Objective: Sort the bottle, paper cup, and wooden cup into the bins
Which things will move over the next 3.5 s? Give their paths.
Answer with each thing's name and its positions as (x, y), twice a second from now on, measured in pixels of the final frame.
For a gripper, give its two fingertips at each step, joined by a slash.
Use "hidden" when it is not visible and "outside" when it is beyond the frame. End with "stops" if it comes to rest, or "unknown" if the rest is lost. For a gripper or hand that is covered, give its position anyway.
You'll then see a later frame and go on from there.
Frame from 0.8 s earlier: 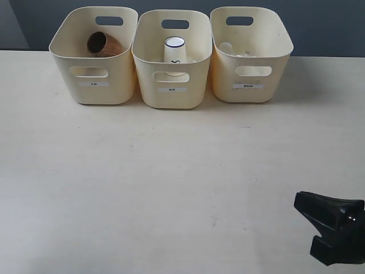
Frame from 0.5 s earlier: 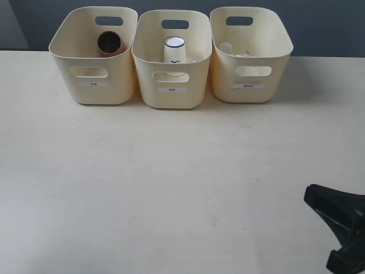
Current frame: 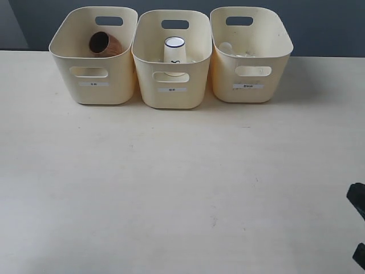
robot's right gripper: (358, 193)/(358, 193) outside stops

